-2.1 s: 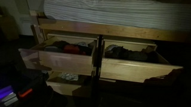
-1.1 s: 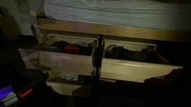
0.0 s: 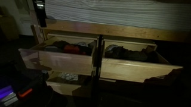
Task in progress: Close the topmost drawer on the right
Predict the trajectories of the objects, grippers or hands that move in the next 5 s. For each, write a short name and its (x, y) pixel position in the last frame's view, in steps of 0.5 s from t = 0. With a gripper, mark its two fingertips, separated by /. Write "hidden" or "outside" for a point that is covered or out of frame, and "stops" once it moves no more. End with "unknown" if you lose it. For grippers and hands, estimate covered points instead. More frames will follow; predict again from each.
gripper: (45, 17)/(45, 26) (58, 48)/(59, 49) (58, 54)/(60, 54) (72, 70)/(73, 65) (81, 66)/(81, 62) (106, 70)/(108, 63) (117, 79)/(120, 70) (113, 79)/(113, 70) (114, 79)/(113, 70) (111, 75)/(108, 65) (112, 74)/(108, 64)

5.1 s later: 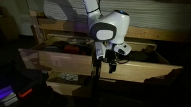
light wooden drawer with dark clothes: (135, 63) (135, 62) (133, 59) (133, 59) (133, 58) (132, 57) (130, 55) (129, 53) (128, 51) stops
gripper: (111, 73)/(108, 64) (106, 68)/(103, 61) (111, 67)/(108, 59) (114, 68)/(113, 60) (118, 67)/(117, 58) (114, 69)/(113, 62) (113, 68)/(112, 61) (110, 63)/(109, 56) (105, 56)/(103, 52) (111, 54)/(111, 50) (113, 54)/(114, 51)

